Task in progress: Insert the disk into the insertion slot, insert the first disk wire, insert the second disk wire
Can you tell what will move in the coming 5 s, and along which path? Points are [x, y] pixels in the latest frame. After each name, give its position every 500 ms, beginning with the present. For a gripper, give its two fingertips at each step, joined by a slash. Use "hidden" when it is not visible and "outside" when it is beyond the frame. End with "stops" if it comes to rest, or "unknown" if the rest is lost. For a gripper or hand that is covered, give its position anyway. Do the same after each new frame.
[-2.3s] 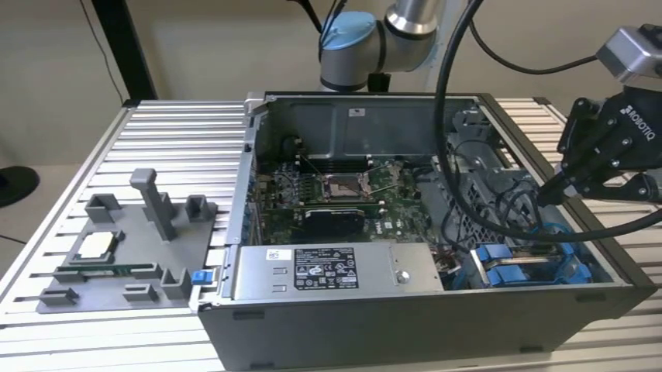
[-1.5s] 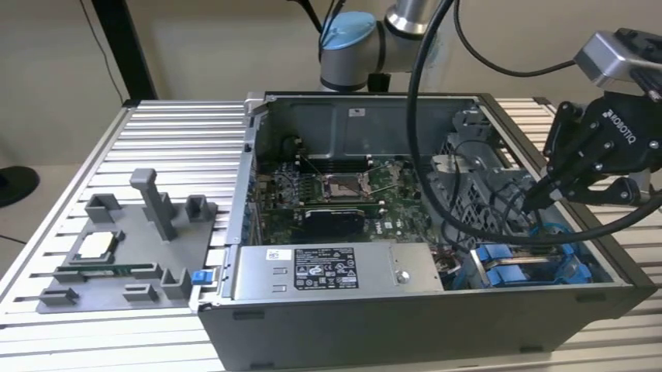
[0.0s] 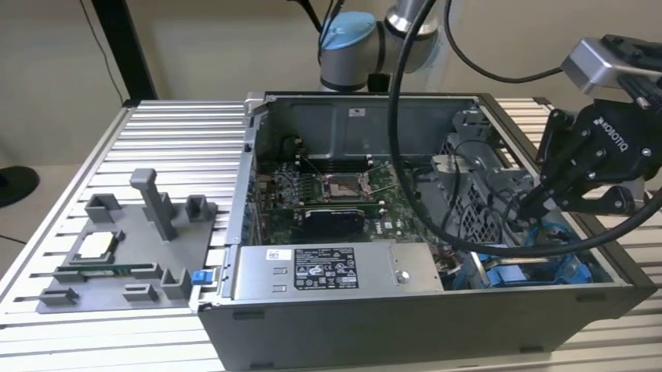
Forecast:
black disk cable with connector: [512, 207] [508, 210] [507, 212] [507, 213] [507, 213] [509, 215] [511, 217] [513, 219] stops
gripper: [527, 210]/[527, 210] [523, 214]/[523, 214] [521, 218]/[521, 218] [522, 219]/[522, 219] [521, 221]/[521, 221] [523, 225]/[523, 225] [526, 228]/[526, 228] [526, 231]/[526, 231] [527, 234]/[527, 234] stops

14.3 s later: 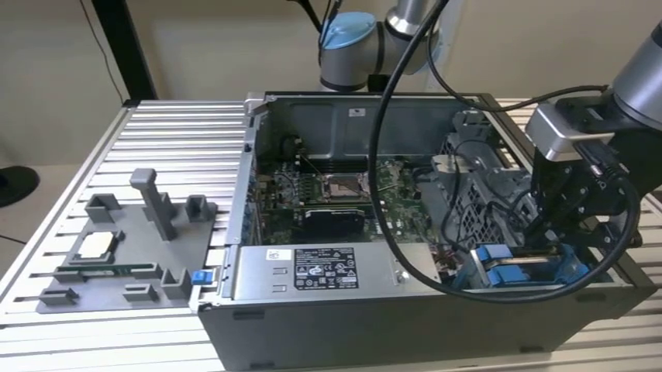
gripper: [533, 237]/[533, 237] [533, 237]/[533, 237] [533, 238]/[533, 238] [532, 239]/[532, 239] [532, 240]/[532, 240] [531, 239]/[531, 239] [531, 239]/[531, 239] [531, 241]/[531, 241] [531, 243]/[531, 243] [531, 243]/[531, 243] [527, 228]/[540, 255]

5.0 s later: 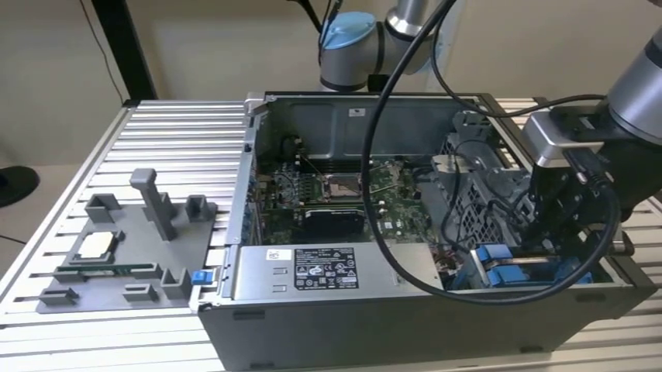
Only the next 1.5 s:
gripper: [527, 228]/[540, 255] [523, 204]/[556, 269] [530, 193]/[566, 258] [539, 179]/[579, 245]

